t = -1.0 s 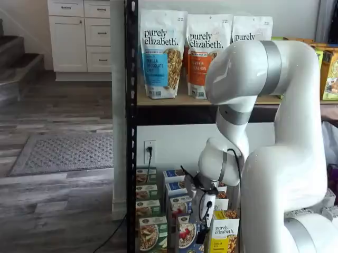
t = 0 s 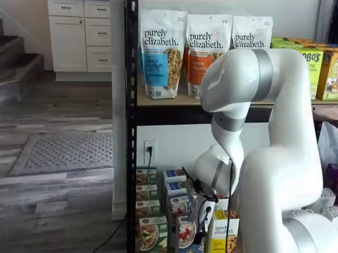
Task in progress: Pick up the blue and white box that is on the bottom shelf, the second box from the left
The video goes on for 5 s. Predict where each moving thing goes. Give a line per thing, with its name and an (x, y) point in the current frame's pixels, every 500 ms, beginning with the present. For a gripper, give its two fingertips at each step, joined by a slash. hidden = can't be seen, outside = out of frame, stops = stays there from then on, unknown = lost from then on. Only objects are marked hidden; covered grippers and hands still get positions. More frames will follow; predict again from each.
robot gripper: (196, 244)/(188, 222) (196, 238)/(187, 217) (195, 234)/(187, 214) (194, 232)/(187, 213) (193, 233)/(186, 215) (193, 236)/(187, 218) (193, 238)/(188, 223) (192, 238)/(190, 230) (192, 238)/(191, 231) stops

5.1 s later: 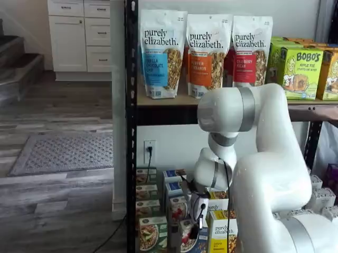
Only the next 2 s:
blue and white cereal box: (193, 239) (194, 242) (195, 246) (196, 246) (196, 242)
robot gripper: (193, 239)/(192, 233) (193, 242)/(192, 236) (194, 247)/(193, 240) (195, 247)/(194, 241) (196, 244)/(195, 237)

